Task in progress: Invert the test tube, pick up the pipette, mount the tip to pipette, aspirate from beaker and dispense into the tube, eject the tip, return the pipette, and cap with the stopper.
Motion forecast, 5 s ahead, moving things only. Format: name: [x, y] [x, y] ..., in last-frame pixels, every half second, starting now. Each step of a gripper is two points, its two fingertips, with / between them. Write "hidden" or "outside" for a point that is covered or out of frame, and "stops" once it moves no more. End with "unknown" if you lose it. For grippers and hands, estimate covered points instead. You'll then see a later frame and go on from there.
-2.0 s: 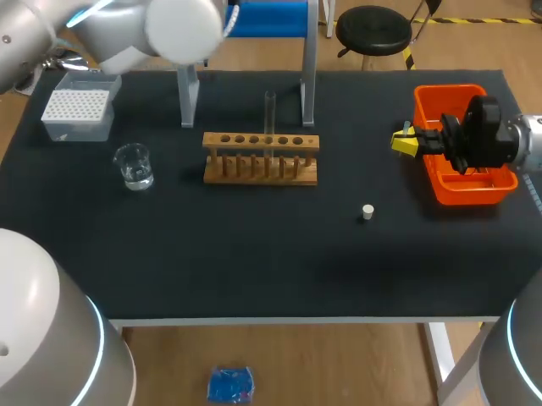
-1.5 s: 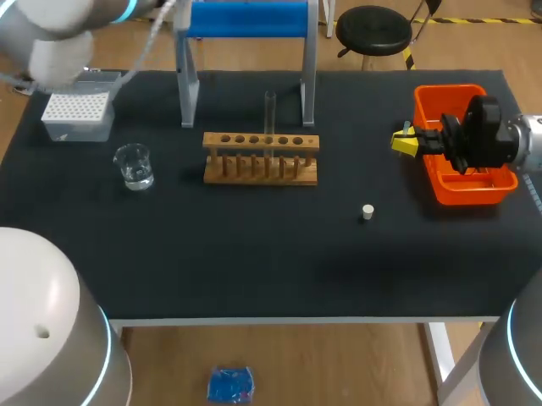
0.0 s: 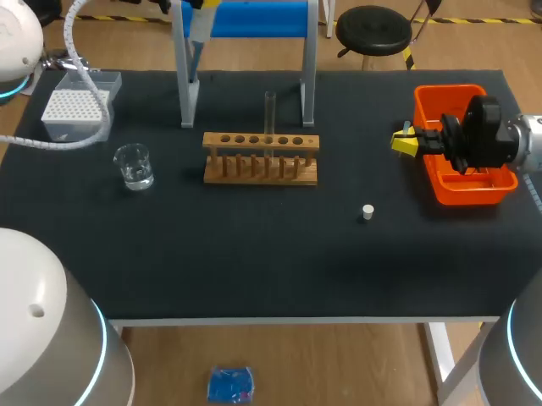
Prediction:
white and blue pipette: [202, 19] [240, 28] [262, 42] [270, 49] stops
clear pipette tip: [404, 135] [404, 135] [404, 135] [404, 135] [404, 135] [404, 135] [371, 142] [338, 149] [307, 146] [281, 138] [275, 136]
robot's left gripper: outside outside/[257, 9] [275, 10]/[278, 19] [281, 24]/[283, 33] stops
robot's right gripper: [390, 142]/[390, 140] [390, 142]/[390, 140] [390, 142]/[390, 140] [390, 142]/[390, 140] [390, 142]/[390, 140] [390, 142]/[390, 140] [379, 145]/[378, 143] [335, 158]/[334, 155] [291, 151]/[291, 149] [271, 141]/[270, 139] [264, 141]/[264, 139]

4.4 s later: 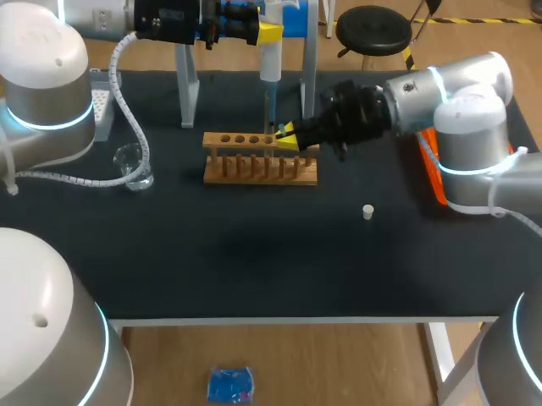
clear pipette tip: [283, 139] [275, 135] [274, 136] [273, 137] [272, 138] [270, 138] [269, 138] [269, 137] [270, 135] [270, 133] [271, 130]
robot's right gripper: [274, 144]/[273, 141] [265, 141]/[265, 139] [263, 142]/[262, 139] [263, 141]/[262, 139] [261, 142]/[261, 139] [254, 138]/[254, 136] [253, 136]/[254, 134] [254, 135]/[254, 133] [256, 134]/[256, 132] [257, 129]/[257, 126] [257, 123]/[257, 121]

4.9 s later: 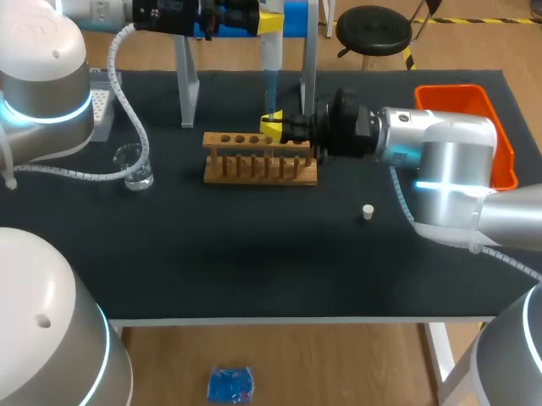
white and blue pipette: [272, 41] [271, 51] [271, 51] [271, 51] [261, 52] [214, 57] [166, 63] [127, 67] [123, 70] [119, 73] [116, 75]
clear pipette tip: [271, 129] [271, 138] [271, 140] [271, 140] [263, 140] [221, 143] [178, 146] [144, 149] [142, 151] [140, 154] [138, 156]
robot's left gripper: [282, 12]/[283, 20] [282, 21]/[283, 29] [282, 21]/[283, 29] [282, 21]/[283, 29] [282, 21]/[283, 29] [258, 23]/[260, 32] [176, 24]/[178, 34] [127, 37]/[128, 46] [120, 43]/[120, 51] stops
robot's right gripper: [257, 123]/[257, 121] [257, 130]/[258, 108] [288, 154]/[284, 118] [300, 167]/[297, 133] stops

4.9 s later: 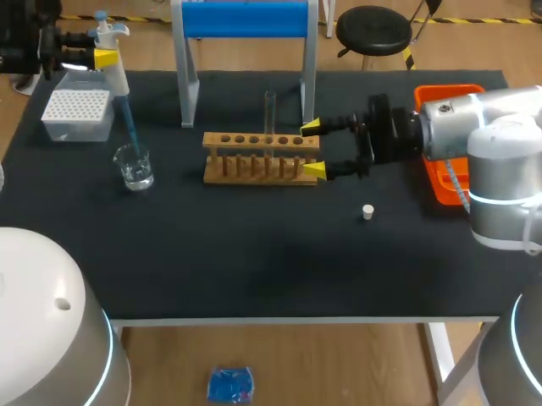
white and blue pipette: [116, 75] [116, 75] [116, 75] [116, 75] [116, 75] [116, 75] [116, 75] [116, 76] [112, 84] [112, 91] [112, 98]
clear pipette tip: [138, 156] [138, 156] [138, 156] [138, 156] [138, 156] [138, 156] [138, 156] [138, 156] [134, 161] [136, 164] [137, 169]
robot's left gripper: [118, 45]/[118, 53] [118, 45]/[118, 53] [118, 45]/[118, 53] [118, 45]/[118, 53] [118, 45]/[118, 53] [118, 45]/[118, 53] [118, 45]/[118, 53] [118, 45]/[118, 53] [110, 56]/[110, 64] [111, 62]/[111, 69] [111, 69]/[111, 77]
robot's right gripper: [301, 168]/[298, 135] [276, 180]/[277, 147] [226, 196]/[234, 164] [196, 201]/[206, 168] [181, 200]/[193, 168] [175, 197]/[188, 165] stops

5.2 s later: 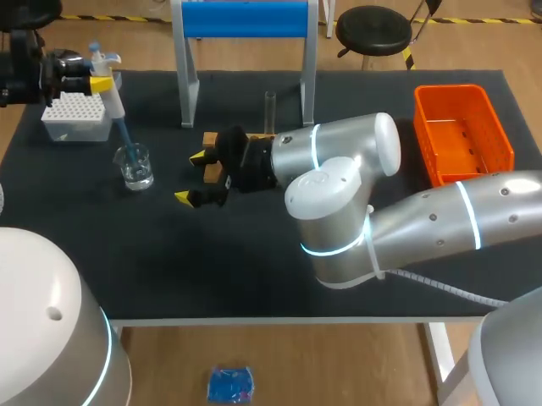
robot's right gripper: [175, 197]/[187, 165] [175, 197]/[187, 165] [175, 197]/[187, 165] [171, 184]/[187, 152] [174, 124]/[197, 90] [158, 99]/[176, 60] [158, 98]/[175, 60] [158, 98]/[176, 60] [159, 97]/[176, 60] [159, 97]/[176, 60] [152, 81]/[170, 45]

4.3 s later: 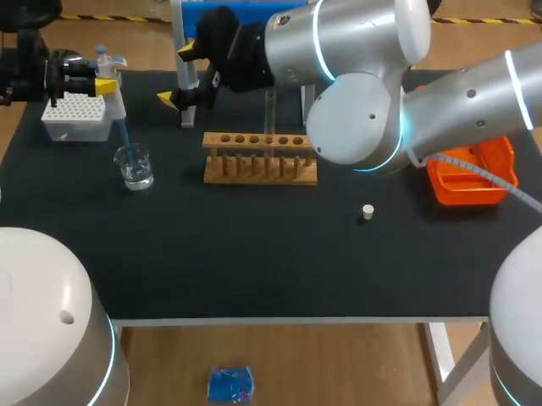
robot's right gripper: [159, 97]/[176, 59] [159, 91]/[176, 53] [131, 66]/[150, 32] [108, 53]/[124, 26] [101, 40]/[102, 37] [95, 39]/[95, 39] [91, 43]/[91, 42] [93, 46]/[93, 46] [98, 54]/[98, 54] [97, 52]/[97, 51] [90, 51]/[100, 34]

